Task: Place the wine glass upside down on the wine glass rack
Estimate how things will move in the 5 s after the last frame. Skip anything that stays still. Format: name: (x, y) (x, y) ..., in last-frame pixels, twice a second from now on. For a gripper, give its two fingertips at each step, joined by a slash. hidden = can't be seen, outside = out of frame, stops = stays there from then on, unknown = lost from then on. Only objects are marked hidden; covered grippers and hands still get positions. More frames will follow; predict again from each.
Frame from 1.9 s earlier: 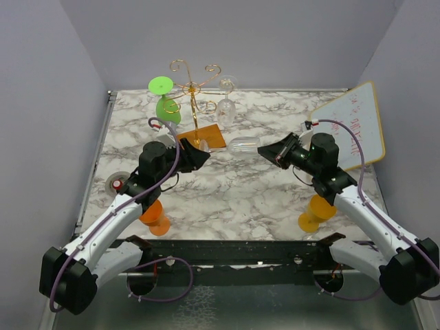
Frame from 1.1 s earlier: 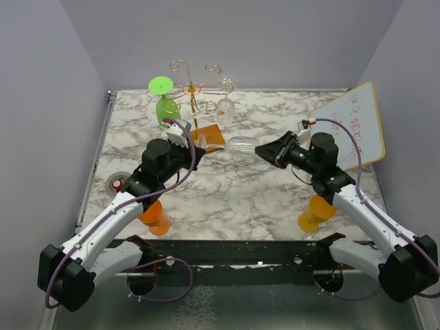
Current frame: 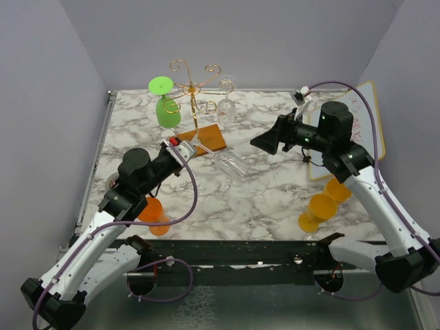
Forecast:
clear wine glass: (225, 162) (230, 181) (230, 189) (230, 192) (231, 186) (230, 170) (224, 142) (218, 124) (211, 123) (205, 126) (204, 128)
robot's left gripper: (194, 145)/(194, 145) (202, 157)/(202, 157) (204, 163)/(204, 163) (203, 166)/(203, 166) (202, 163)/(204, 167) (185, 149)/(206, 170) (135, 137)/(164, 145) (149, 136)/(173, 132) (153, 136)/(178, 131) stops
robot's right gripper: (251, 142)/(263, 135) (215, 172)/(220, 163) (212, 176)/(213, 173) (214, 181)/(215, 178) (216, 179)/(216, 179) (229, 152)/(229, 152) (226, 121)/(227, 121) (218, 111)/(218, 111) (208, 112)/(208, 112) (200, 115)/(200, 115) (201, 122)/(201, 122)

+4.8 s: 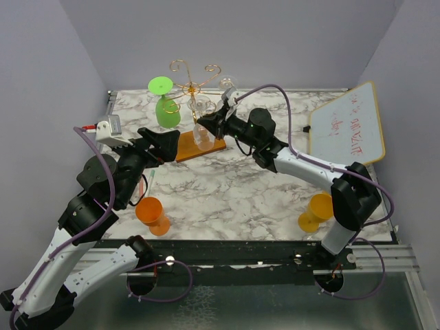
clear wine glass: (202, 128) (207, 127) (209, 126) (209, 125) stops
yellow wine glass: (333, 193) (333, 193) (333, 193) (333, 193) (333, 193) (333, 193) hidden hidden hidden (321, 176) (321, 141)
robot's left gripper: (154, 136)/(178, 131) (154, 136)/(178, 131) (160, 141)/(185, 137) (168, 147)/(193, 145) (170, 153)/(197, 154) (183, 162)/(208, 165) (185, 165)/(209, 169) (182, 154)/(206, 158) (181, 152)/(206, 156) (159, 129)/(188, 132) (170, 108)/(196, 109)
robot's right gripper: (198, 119)/(198, 119) (205, 120)/(205, 120) (209, 117)/(209, 117) (202, 120)/(210, 114) (216, 126)/(227, 119) (275, 128)/(294, 130) (307, 169)/(330, 179) (313, 178)/(335, 189) (318, 176)/(325, 180) (313, 163)/(313, 163) (324, 135)/(324, 135)

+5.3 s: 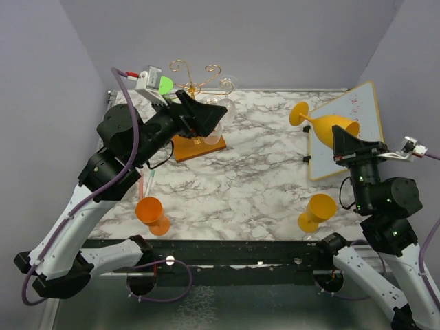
yellow wine glass: (329, 127) (309, 109) (298, 99) (303, 100) (294, 99) (294, 101) (302, 115) (302, 116) (299, 117) (263, 127) (207, 136)
robot's left gripper: (203, 107)/(225, 107) (241, 103)/(253, 93) (269, 104)/(279, 94) (270, 90)/(278, 80) (268, 81)/(269, 80) (270, 76)/(270, 76) (286, 91)/(286, 91) (287, 92)/(288, 93) (289, 96)/(289, 96) (257, 105)/(257, 105) (193, 118)/(193, 118)
robot's right gripper: (335, 125)/(335, 125) (322, 110)/(322, 110) (314, 104)/(314, 104) (319, 107)/(319, 107) (302, 114)/(302, 114) (310, 134)/(311, 124) (311, 132)/(310, 129) (310, 133)/(310, 133) (309, 134)/(307, 130) (296, 142)/(295, 136) (288, 144)/(293, 142)

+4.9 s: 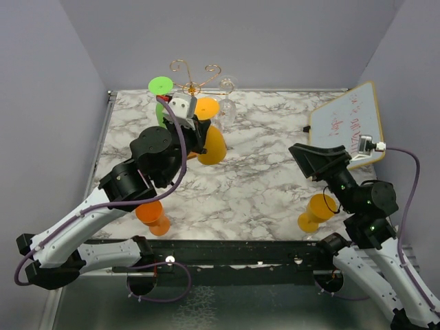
yellow wine glass: (210, 135) (200, 137) (190, 139) (186, 141) (185, 146) (187, 145) (189, 145) (190, 144) (184, 136) (179, 126) (182, 124)
robot's left gripper: (207, 119)/(207, 119) (179, 119)/(179, 119) (186, 125)/(186, 125) (186, 129)/(186, 129) (186, 137)/(186, 137) (179, 140)/(194, 151) (181, 153)/(192, 153) (192, 146)/(192, 146) (187, 131)/(187, 131) (177, 111)/(177, 111) (183, 107)/(183, 107)
robot's right gripper: (291, 145)/(295, 142) (283, 143)/(289, 141) (248, 118)/(256, 119) (201, 130)/(209, 136) (189, 129)/(194, 135) (189, 130)/(189, 130) (196, 137)/(196, 137) (200, 140)/(200, 140) (211, 136)/(216, 143) (239, 136)/(243, 144) (246, 136)/(250, 144)

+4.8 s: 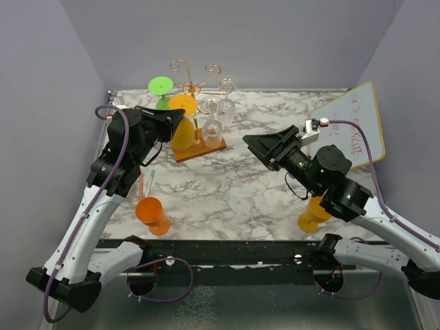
yellow wine glass: (182, 125) (181, 121) (179, 117) (174, 113) (174, 118) (174, 122) (171, 123) (168, 124) (170, 125) (173, 126) (175, 127)
robot's left gripper: (182, 110)/(182, 110) (186, 104)/(186, 104) (179, 99)/(179, 99) (172, 95)/(172, 95) (167, 98)/(167, 98) (174, 105)/(174, 105) (170, 108)/(170, 108) (167, 107)/(167, 107) (170, 108)/(170, 108) (177, 113)/(178, 109) (177, 123)/(182, 104)

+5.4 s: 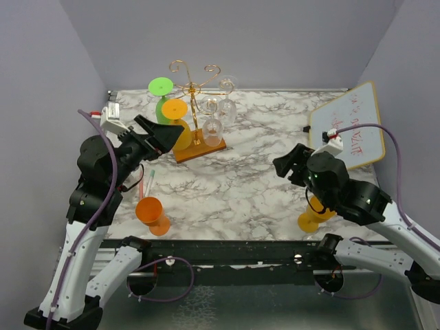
yellow wine glass: (317, 212) (317, 212) (300, 202) (274, 187) (234, 173) (207, 169) (194, 168) (195, 169) (195, 171) (193, 173) (192, 173)
robot's left gripper: (167, 133)/(182, 126) (161, 159)/(183, 157) (160, 163)/(182, 161) (170, 167)/(190, 166) (184, 190)/(195, 174) (185, 181)/(188, 160) (181, 169)/(181, 159) (182, 164)/(182, 161) (185, 164)/(185, 161) (184, 159)/(184, 158) (175, 150)/(176, 150)
robot's right gripper: (275, 159)/(292, 165) (299, 190)/(319, 192) (304, 201)/(308, 202) (277, 180)/(277, 180) (239, 166)/(239, 166) (203, 176)/(203, 176) (192, 177)/(192, 177) (195, 183)/(195, 183) (195, 186)/(195, 186) (192, 191)/(194, 189) (212, 195)/(223, 185)

